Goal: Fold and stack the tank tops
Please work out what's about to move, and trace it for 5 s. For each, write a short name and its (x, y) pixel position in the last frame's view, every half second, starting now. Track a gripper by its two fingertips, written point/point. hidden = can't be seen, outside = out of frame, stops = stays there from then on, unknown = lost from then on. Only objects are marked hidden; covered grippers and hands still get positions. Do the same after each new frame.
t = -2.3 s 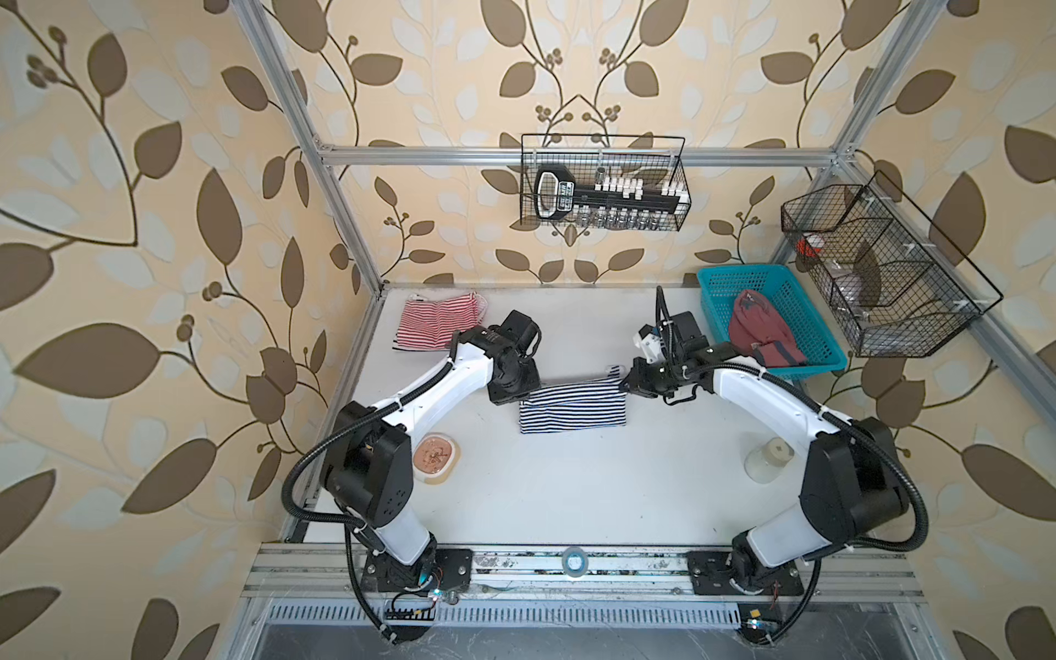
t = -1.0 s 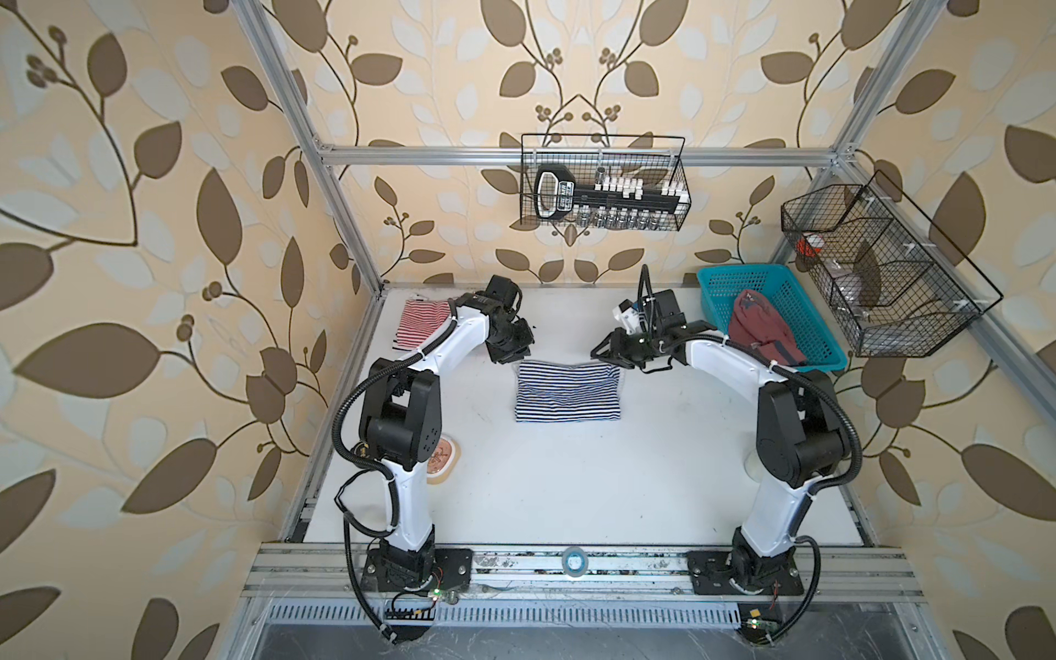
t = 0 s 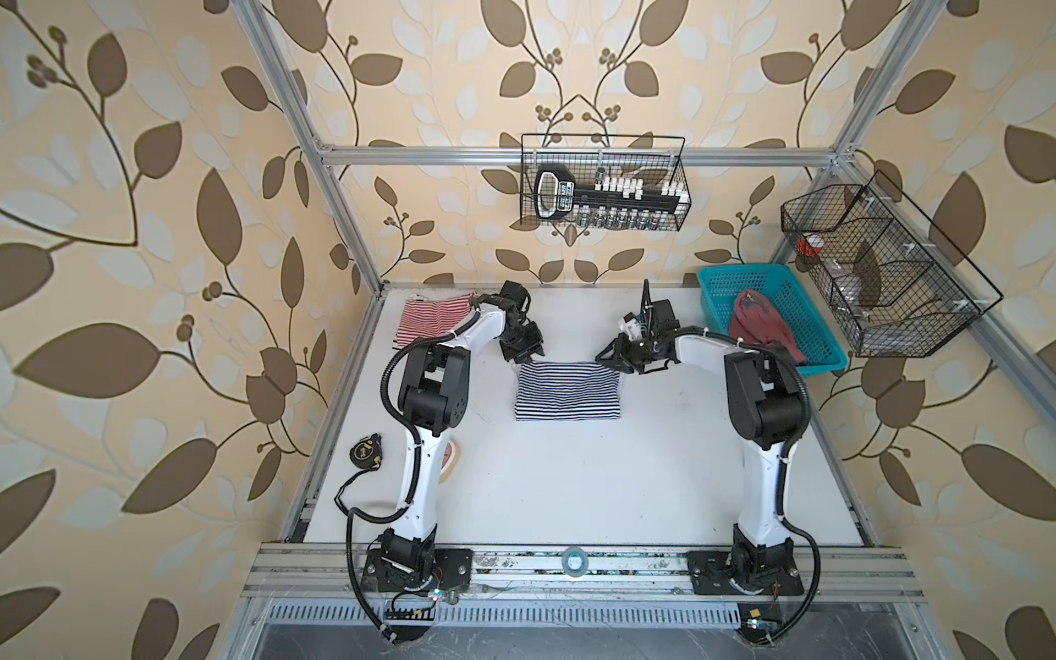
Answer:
navy and white striped tank top: (568, 391) (568, 392) (569, 393) (570, 393) (571, 393) (572, 393) (571, 386) (540, 350) (505, 328) (486, 316) (474, 307)
robot's left gripper: (534, 359)/(544, 353) (516, 369)/(529, 362) (505, 388)/(526, 379) (512, 395)/(534, 387) (529, 393)/(551, 386) (545, 392)/(548, 392) (538, 372)/(539, 372) (519, 324)/(520, 324) (486, 304)/(487, 304) (475, 285)/(477, 285) (462, 276)/(463, 276)
robot's right gripper: (596, 358)/(602, 363) (593, 400)/(600, 404) (597, 395)/(610, 400) (616, 395)/(632, 402) (602, 392)/(616, 398) (592, 390)/(605, 396) (616, 392)/(633, 399) (623, 384)/(641, 391) (620, 388)/(637, 395) stops

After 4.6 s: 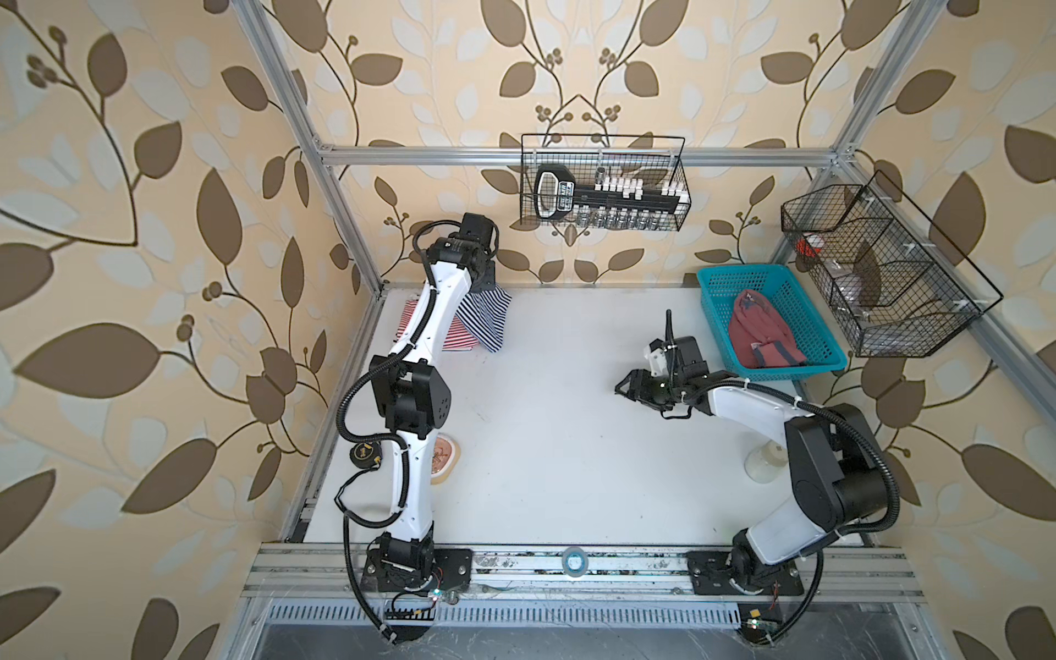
navy and white striped tank top: (482, 313) (471, 305) (459, 303) (448, 311) stops
robot's left gripper: (471, 283)/(472, 283) (460, 273)/(461, 273) (435, 278)/(437, 278) (418, 287)/(419, 287) (402, 316)/(423, 311) (383, 302)/(418, 291) (428, 264)/(449, 253) (474, 300)/(496, 291) (480, 304)/(503, 296) (485, 311)/(509, 303) (484, 315)/(508, 308)
robot's right gripper: (616, 389)/(633, 396) (615, 391)/(633, 398) (613, 396)/(631, 403) (607, 398)/(624, 405) (600, 398)/(617, 404) (605, 380)/(623, 386) (711, 309)/(731, 315) (737, 325)/(758, 327) (749, 328)/(777, 332) (749, 331)/(780, 336) (761, 340)/(762, 340)

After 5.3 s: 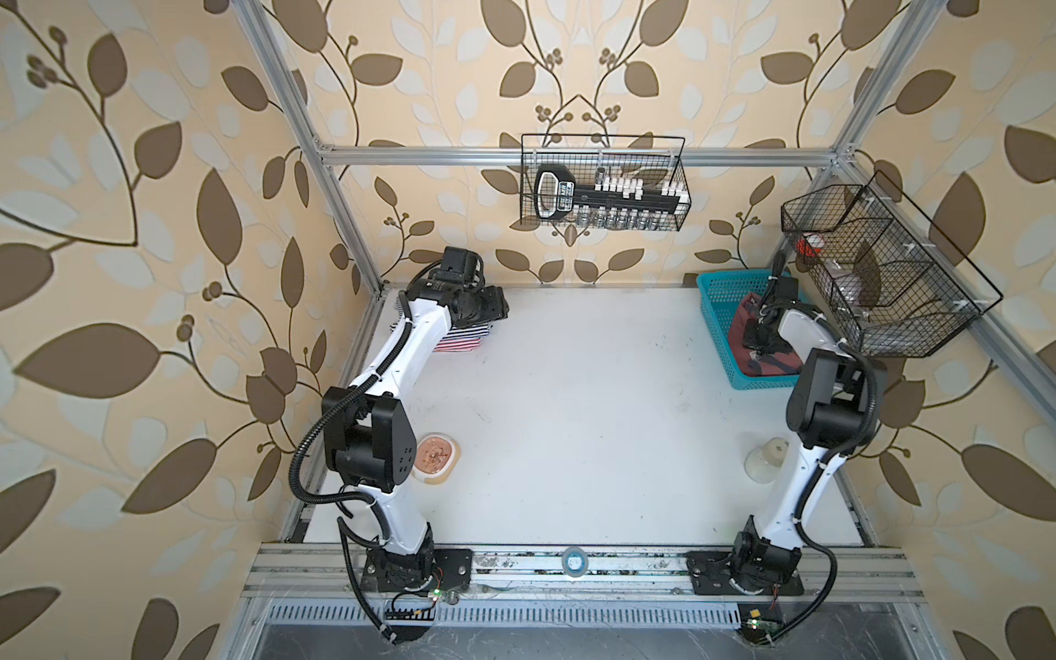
red tank top with dark trim: (762, 340) (758, 334) (744, 280) (704, 238) (608, 353) (586, 398) stops
robot's left gripper: (484, 314)/(508, 308) (481, 313)/(506, 307) (478, 315)/(504, 309) (472, 312)/(499, 305) (466, 313)/(493, 307) (500, 329)/(526, 325) (574, 393)/(592, 394) (576, 404)/(591, 405) (571, 414)/(585, 415) stops
robot's right gripper: (761, 345)/(761, 345) (770, 295)/(770, 295) (782, 182)/(783, 182) (772, 93)/(772, 93) (637, 242)/(637, 242) (636, 370)/(650, 378) (619, 388)/(640, 388) (606, 415)/(621, 413) (606, 408)/(619, 406) stops

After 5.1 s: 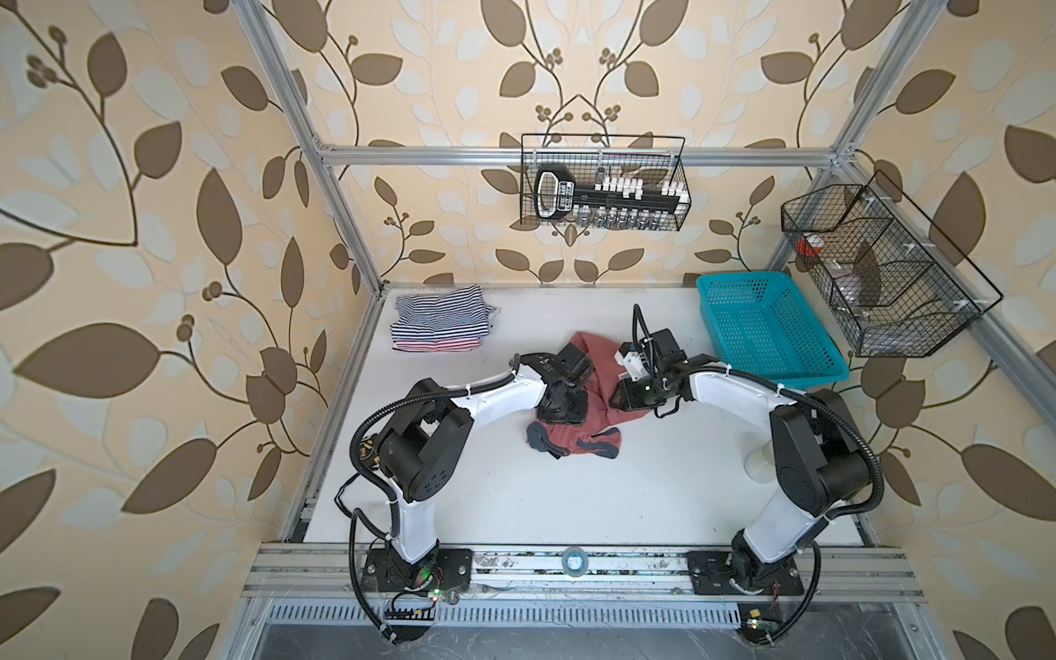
red tank top with dark trim: (586, 398) (586, 398) (588, 397) (593, 396) (597, 382) (610, 379) (618, 376) (621, 376) (624, 376) (619, 387) (607, 406)
robot's left gripper: (568, 420)/(582, 420) (568, 421)/(582, 422) (566, 429)/(566, 429) (541, 414)/(541, 415) (521, 359)/(521, 360) (530, 345)/(540, 351) (567, 411)/(585, 416) (570, 425)/(595, 428) (581, 422)/(581, 422) (528, 407)/(529, 407) (523, 404)/(541, 410)
robot's right gripper: (610, 403)/(620, 402) (612, 408)/(616, 408) (622, 390)/(622, 390) (663, 356)/(663, 356) (689, 322)/(689, 322) (701, 314)/(701, 314) (697, 306)/(698, 306) (699, 304)/(700, 304) (713, 300)/(713, 300) (730, 313)/(730, 313) (717, 360)/(717, 361)

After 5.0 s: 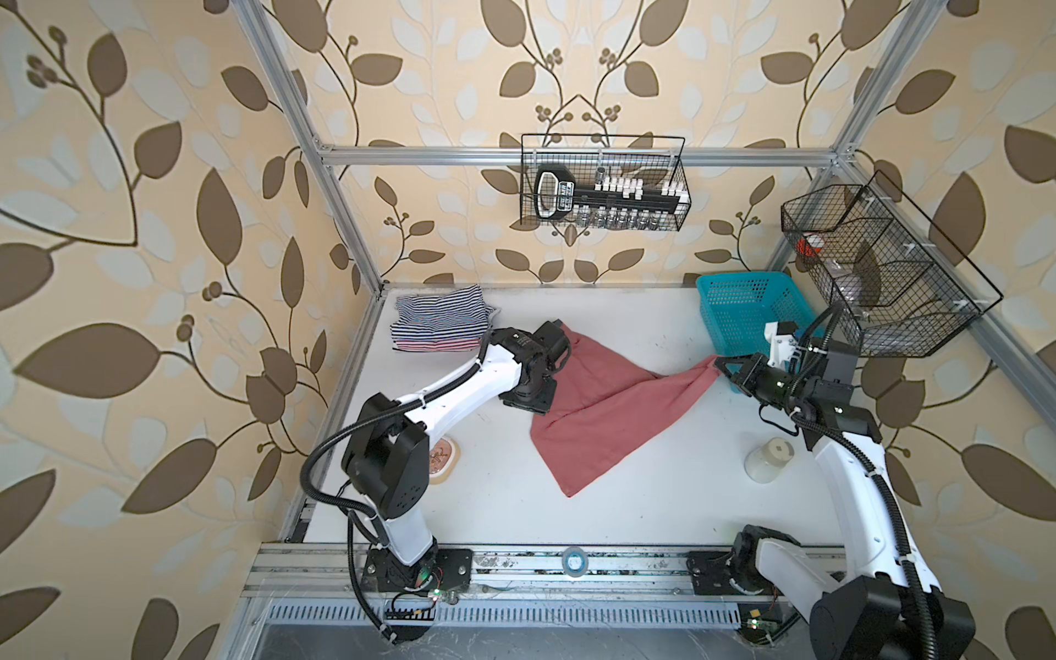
red tank top with dark trim: (607, 406) (606, 406) (606, 406) (606, 404) (607, 400) (634, 380) (599, 396) (597, 310) (602, 205) (578, 350) (573, 379)
robot's left gripper: (523, 404)/(541, 410) (558, 480)/(578, 487) (550, 489)/(574, 496) (556, 492)/(571, 495) (557, 488)/(558, 488) (536, 351)/(536, 351) (474, 293)/(475, 293) (461, 197)/(461, 197) (438, 117)/(438, 116) (547, 389)/(547, 389) (551, 461)/(551, 461)
robot's right gripper: (717, 360)/(717, 361) (705, 368)/(705, 368) (707, 368)/(707, 368) (707, 369)/(707, 369) (703, 372)/(704, 372) (758, 302)/(758, 302) (753, 264)/(753, 264) (722, 156)/(722, 156) (761, 116)/(760, 116) (668, 329)/(668, 329) (668, 420)/(668, 420)

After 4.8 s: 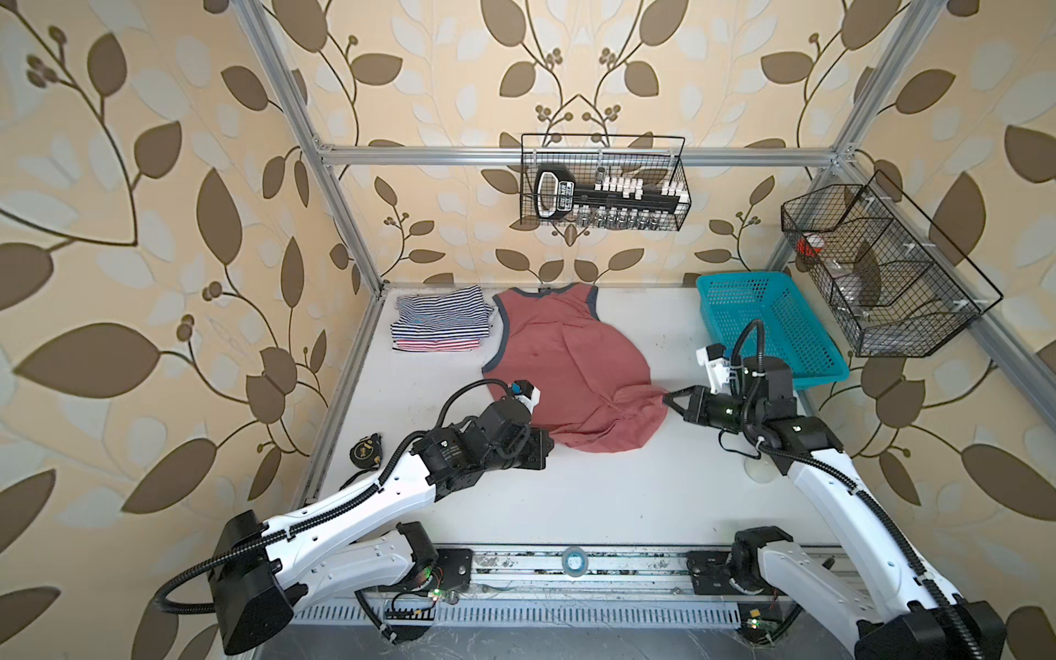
red tank top with dark trim: (573, 373) (573, 388) (571, 394) (576, 400) (580, 405) (584, 405) (587, 399) (592, 395) (588, 397) (581, 400) (579, 401)
robot's left gripper: (550, 443)/(550, 443) (545, 492)/(545, 492) (530, 504)/(531, 504) (517, 518)/(532, 518) (516, 419)/(541, 420) (521, 392)/(536, 393) (529, 421)/(537, 421) (581, 448)/(592, 445) (615, 462)/(630, 456) (537, 363)/(554, 357) (512, 379)/(527, 376)
robot's right gripper: (664, 397)/(664, 397) (689, 428)/(689, 428) (709, 440)/(709, 440) (710, 443)/(726, 444) (663, 413)/(671, 414) (623, 398)/(629, 398) (631, 374)/(632, 374) (622, 349)/(624, 349) (593, 331)/(595, 332) (625, 332)/(636, 334) (632, 392)/(650, 391)

